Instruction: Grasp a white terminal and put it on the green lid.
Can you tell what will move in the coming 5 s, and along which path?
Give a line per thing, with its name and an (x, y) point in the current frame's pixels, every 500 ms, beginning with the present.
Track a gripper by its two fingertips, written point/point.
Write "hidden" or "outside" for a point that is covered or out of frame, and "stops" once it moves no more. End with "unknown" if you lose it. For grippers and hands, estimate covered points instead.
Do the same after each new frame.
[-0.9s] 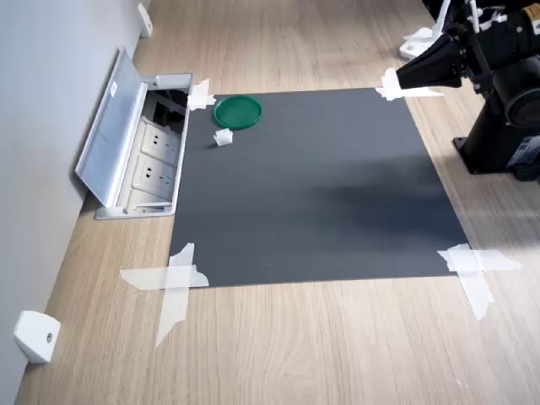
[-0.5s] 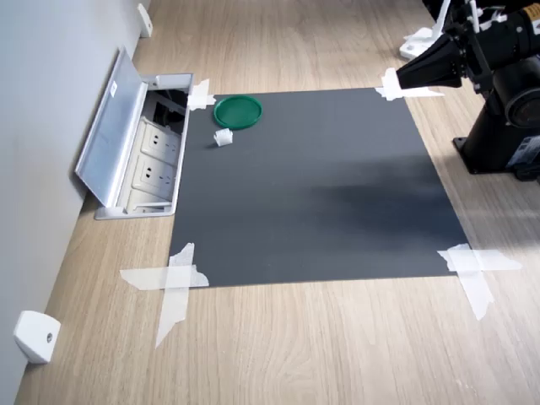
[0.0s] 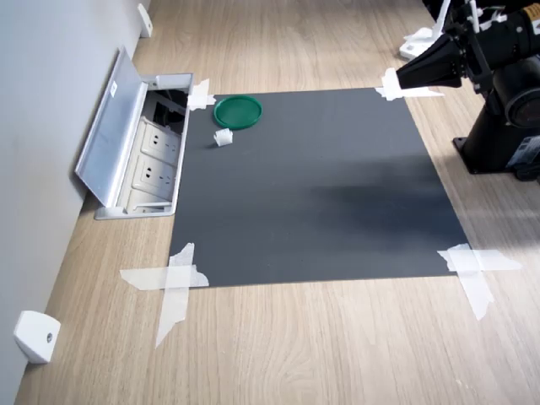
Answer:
black robot gripper: (400, 82)/(398, 77) (384, 74)/(382, 69) (349, 57)/(347, 52) (314, 40)/(312, 35) (280, 40)/(274, 29) (250, 61)/(233, 35) (237, 91)/(216, 66) (226, 125)/(207, 101) (228, 135)/(211, 112) (230, 145)/(214, 123) (229, 143)/(216, 123)

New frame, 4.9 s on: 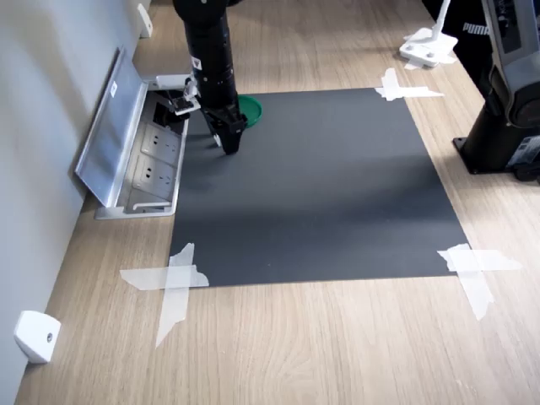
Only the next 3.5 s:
white terminal: (224, 138) (216, 93) (208, 49) (230, 73) (244, 89) (246, 94) (248, 99) (249, 102)
black robot gripper: (231, 153)/(217, 132) (221, 105)/(211, 89) (212, 57)/(206, 46) (233, 80)/(227, 71) (246, 94)/(240, 85) outside outside outside

